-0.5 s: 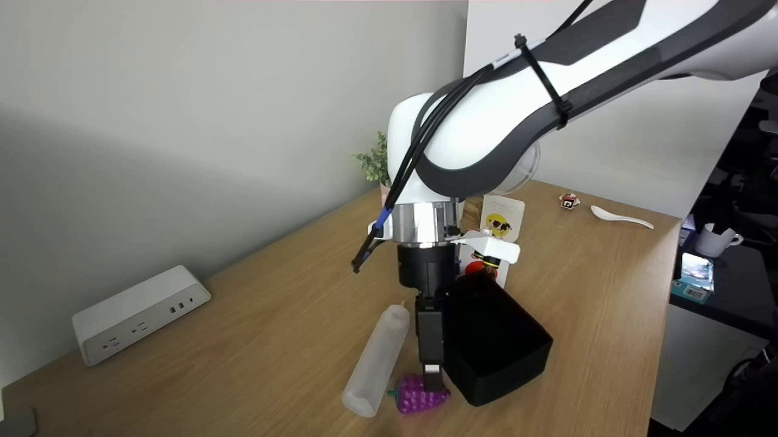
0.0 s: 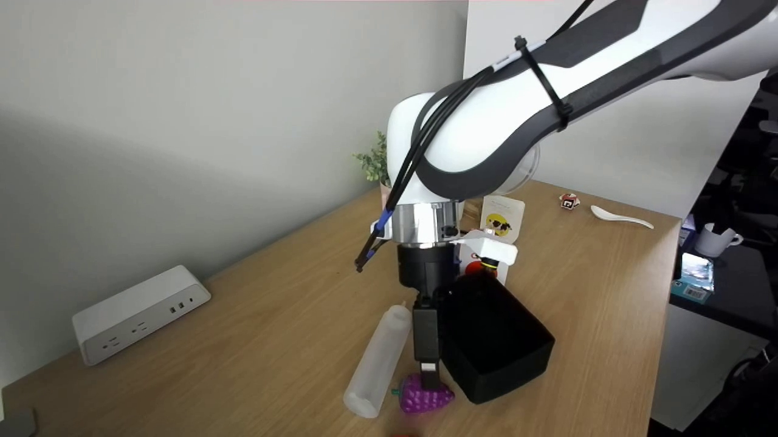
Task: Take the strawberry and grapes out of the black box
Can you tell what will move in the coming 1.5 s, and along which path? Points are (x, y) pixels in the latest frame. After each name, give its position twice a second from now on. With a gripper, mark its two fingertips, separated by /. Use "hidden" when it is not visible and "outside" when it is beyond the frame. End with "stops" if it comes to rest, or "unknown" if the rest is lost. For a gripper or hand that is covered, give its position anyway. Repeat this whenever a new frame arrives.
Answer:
gripper: (433, 353)/(432, 387) (442, 333)/(430, 369) (453, 305)/(433, 342) (470, 281)/(440, 314)

